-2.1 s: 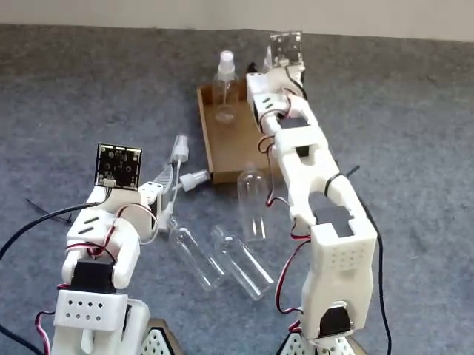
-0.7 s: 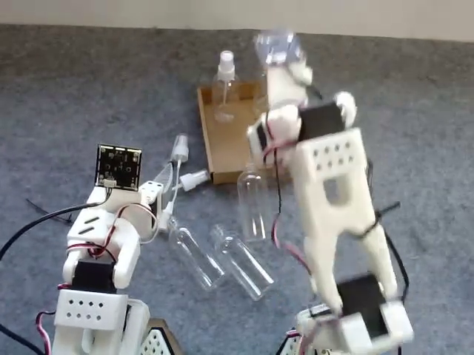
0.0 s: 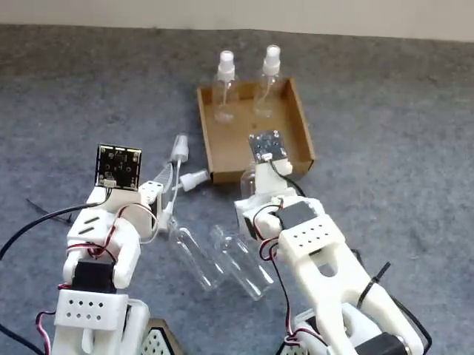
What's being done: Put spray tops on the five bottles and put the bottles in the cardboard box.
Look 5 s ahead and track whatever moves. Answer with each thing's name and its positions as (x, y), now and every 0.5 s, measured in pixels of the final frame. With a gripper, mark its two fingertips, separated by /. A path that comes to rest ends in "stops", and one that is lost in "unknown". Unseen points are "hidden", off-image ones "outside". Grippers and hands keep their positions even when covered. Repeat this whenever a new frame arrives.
clear plastic bottle: (256, 203) (253, 204) (264, 207) (331, 211) (382, 222) (388, 225) (387, 217) (387, 212) (387, 210) (384, 200) (379, 178)
left gripper: (141, 164)/(171, 165) (141, 164)/(171, 165) (141, 164)/(171, 165) (141, 164)/(171, 165) (141, 164)/(171, 165) (141, 164)/(171, 165) (141, 164)/(171, 165) (141, 164)/(171, 165) (141, 164)/(171, 165) (138, 162)/(168, 163) (131, 155)/(161, 158)
right gripper: (241, 216)/(274, 207) (238, 219)/(267, 209) (254, 216)/(280, 210) (318, 214)/(345, 215) (370, 220)/(395, 228) (375, 223)/(400, 232) (372, 218)/(398, 226) (369, 217)/(398, 223) (366, 220)/(399, 226) (364, 207)/(398, 212) (363, 173)/(394, 178)

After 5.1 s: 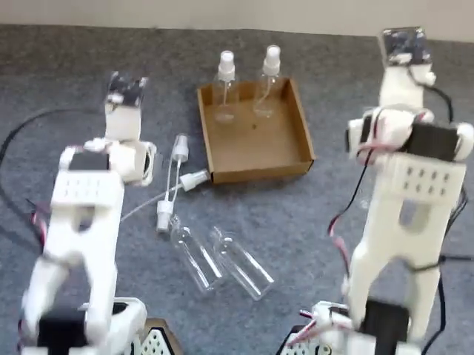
clear plastic bottle: (378, 174) (336, 188) (322, 186) (321, 186) (321, 186) (321, 186) (321, 186) (321, 186) (321, 187) (321, 187) (312, 188)
white spray top with tube: (179, 158) (179, 158) (179, 158) (179, 158) (179, 158) hidden hidden hidden (78, 157) hidden hidden
white spray top with tube: (166, 207) (166, 207) (166, 207) (166, 207) (166, 207) (164, 207) (156, 205) (149, 204) stops
left gripper: (130, 154)/(160, 157) (135, 170)/(164, 177) (145, 167)/(173, 175) (159, 149)/(186, 156) (165, 149)/(187, 156) (169, 149)/(186, 154) (154, 130)/(169, 134) (114, 123)/(130, 126) (75, 156)/(90, 159) (69, 178)/(84, 180) (60, 167)/(75, 168)
right gripper: (363, 166)/(393, 172) (319, 185)/(352, 183) (305, 185)/(339, 181) (304, 184)/(338, 180) (304, 184)/(338, 180) (304, 184)/(338, 180) (304, 184)/(338, 180) (303, 185)/(337, 181) (303, 186)/(337, 182) (303, 186)/(337, 182) (293, 187)/(328, 182)

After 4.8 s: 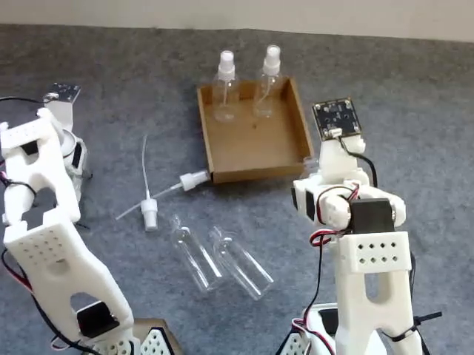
clear plastic bottle: (321, 188) (298, 188) (276, 188) (246, 175) (245, 192) (248, 193) (250, 193) (251, 193) (255, 191) (261, 189) (261, 189)
white spray top with tube: hidden hidden hidden hidden (143, 87) (247, 79) (250, 88) (262, 106) (263, 128) (264, 154) (264, 154)
left gripper: (68, 175)/(83, 176) (47, 156)/(63, 157) (26, 137)/(43, 137) (27, 107)/(49, 107) (133, 73)/(164, 75) (238, 60)/(266, 68) (240, 69)/(270, 79) (254, 88)/(281, 99) (255, 117)/(279, 127) (253, 157)/(273, 166) (241, 110)/(270, 126)
right gripper: (303, 186)/(337, 183) (279, 188)/(314, 181) (256, 189)/(291, 179) (222, 175)/(260, 161) (220, 186)/(256, 168) (223, 186)/(259, 167) (224, 186)/(261, 167) (226, 187)/(262, 167) (231, 186)/(268, 167) (238, 185)/(276, 166) (238, 186)/(277, 166)

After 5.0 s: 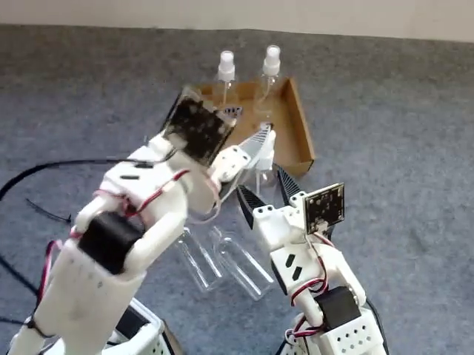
clear plastic bottle: (261, 189) (261, 189) (261, 189) (250, 173) (224, 134) (207, 148) (217, 158) (226, 135) (232, 112) (230, 124) (231, 124)
white spray top with tube: (264, 154) (263, 154) (262, 154) (250, 137) (219, 94) (200, 110) (219, 123) (230, 102) (236, 81) (233, 93) (233, 93)
left gripper: (241, 110)/(270, 126) (248, 118)/(274, 129) (217, 116)/(244, 130) (194, 130)/(223, 145) (184, 168)/(213, 181) (183, 180)/(211, 192) (191, 180)/(218, 192) (154, 165)/(183, 171) (116, 150)/(145, 151) stops
right gripper: (238, 186)/(277, 166) (238, 185)/(277, 167) (238, 178)/(276, 165) (229, 163)/(266, 151) (205, 134)/(241, 120) (188, 145)/(224, 135) (199, 151)/(235, 143) (208, 124)/(243, 119) (215, 98)/(249, 96) (214, 112)/(247, 108) (213, 112)/(248, 109)

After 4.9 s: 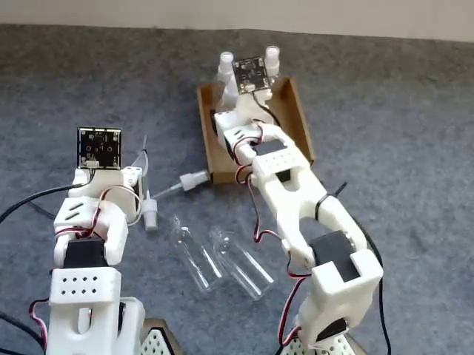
clear plastic bottle: (244, 264) (244, 264) (244, 264) (244, 264) (248, 263) (259, 259) (270, 255) (331, 225) (381, 201) stops
clear plastic bottle: (197, 255) (197, 255) (197, 255) (197, 255) (198, 254) (201, 252) (204, 250) (207, 249) stops
left gripper: (116, 150)/(145, 151) (116, 150)/(145, 151) (116, 150)/(145, 151) (116, 150)/(145, 151) (115, 150)/(144, 151) (113, 150)/(142, 150) (111, 150)/(140, 150) (137, 157)/(162, 166) (161, 164)/(182, 180) (177, 172)/(189, 187) (173, 162)/(182, 175)
right gripper: (213, 111)/(247, 108) (214, 118)/(249, 112) (217, 123)/(252, 114) (222, 125)/(255, 116) (229, 147)/(261, 138) (242, 201)/(271, 191) (255, 255)/(280, 245) (315, 224)/(343, 223) (363, 198)/(394, 205) stops

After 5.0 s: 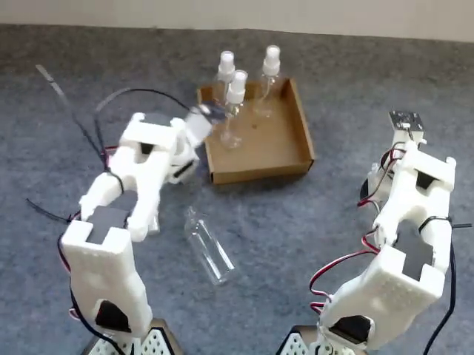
clear plastic bottle: (382, 200) (382, 200) (381, 198) (380, 192) (378, 189) (378, 189) (318, 170) (269, 171) (256, 188) stops
white spray top with tube: hidden (142, 163) (122, 118) (101, 137) (106, 161) (106, 161) (112, 147) (139, 124) (226, 72) (263, 72) (267, 83)
white spray top with tube: (151, 208) (159, 208) (167, 200) (167, 200) (167, 200) (167, 200) (167, 200) (167, 200) (167, 200) hidden hidden
left gripper: (173, 162)/(182, 175) (134, 148)/(150, 149) (113, 105)/(130, 105) (90, 121)/(108, 120) (96, 146)/(114, 145) (96, 146)/(114, 145) (101, 134)/(127, 135) (127, 115)/(158, 119) (214, 55)/(247, 67) (253, 55)/(287, 67) (259, 69)/(289, 81)
right gripper: (365, 195)/(396, 203) (365, 195)/(396, 203) (363, 207)/(396, 212) (367, 166)/(398, 176) (358, 192)/(392, 197) (358, 192)/(392, 197) (296, 168)/(333, 165) (247, 166)/(284, 153) (233, 183)/(268, 168) stops

